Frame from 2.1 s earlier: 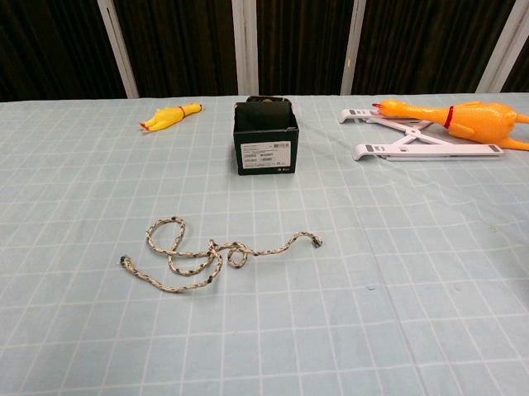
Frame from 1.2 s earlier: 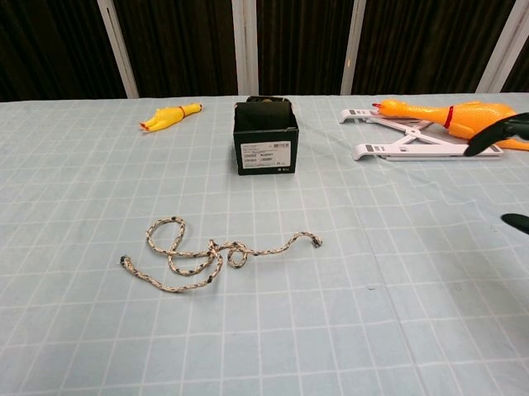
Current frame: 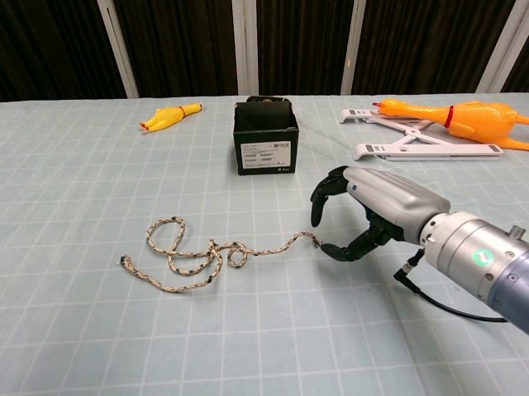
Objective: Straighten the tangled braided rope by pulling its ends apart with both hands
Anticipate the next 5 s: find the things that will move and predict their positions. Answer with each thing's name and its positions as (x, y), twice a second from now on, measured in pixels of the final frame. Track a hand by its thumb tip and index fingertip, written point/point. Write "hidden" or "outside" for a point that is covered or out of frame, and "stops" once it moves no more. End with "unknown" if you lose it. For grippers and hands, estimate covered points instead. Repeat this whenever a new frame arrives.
braided rope: (207, 255) (207, 255) (207, 256) (207, 256) (207, 256) (207, 256) (209, 256) (222, 251) (228, 252) (232, 251) (233, 250)
left robot hand: outside outside outside outside outside outside outside outside (0, 241)/(45, 196) (80, 266)/(109, 230) (129, 281)/(146, 258)
right robot hand: (323, 247)/(315, 224) (305, 247)/(299, 227) (299, 250)/(296, 234) (292, 247)/(289, 233) (293, 249)/(290, 235) (293, 250)/(292, 240) (296, 250)/(297, 243) (318, 236)/(319, 229) (326, 242)/(327, 235) (333, 240)/(333, 233) (336, 237)/(337, 230)

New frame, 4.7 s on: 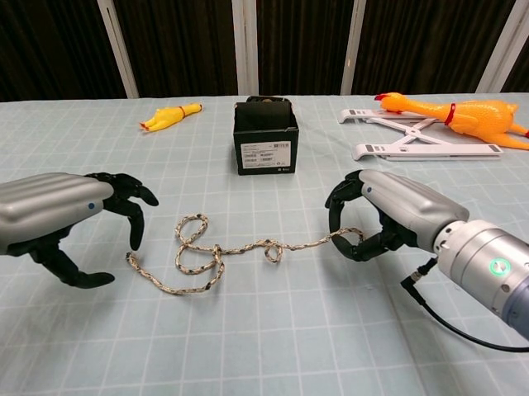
braided rope: (232, 251) (234, 250) (236, 249) (237, 249) (236, 248) (236, 247) (240, 236) (246, 224) (255, 211) (249, 198) (248, 199)
left robot hand: (112, 278)/(135, 248) (140, 283)/(153, 264) (150, 285)/(159, 271) (157, 286)/(160, 279) (158, 284)/(159, 278) (150, 276)/(151, 271) (116, 230)/(119, 224) (69, 189)/(72, 183) (0, 167)/(2, 162) outside outside
right robot hand: (334, 238)/(335, 232) (337, 236)/(338, 229) (340, 234)/(341, 227) (342, 233)/(343, 226) (342, 233)/(343, 226) (345, 231)/(345, 224) (375, 212)/(376, 206) (416, 191)/(416, 185) (484, 167)/(484, 161) (518, 168)/(518, 162) (527, 178)/(526, 172)

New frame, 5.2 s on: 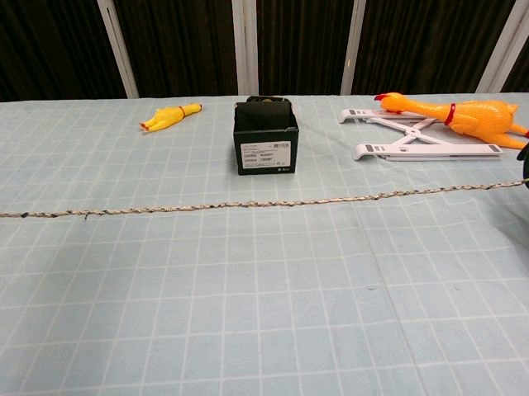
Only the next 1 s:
braided rope: (250, 204) (254, 221) (229, 244)
right robot hand: (527, 184)/(527, 177) (527, 201)/(527, 195) (527, 211)/(527, 182)

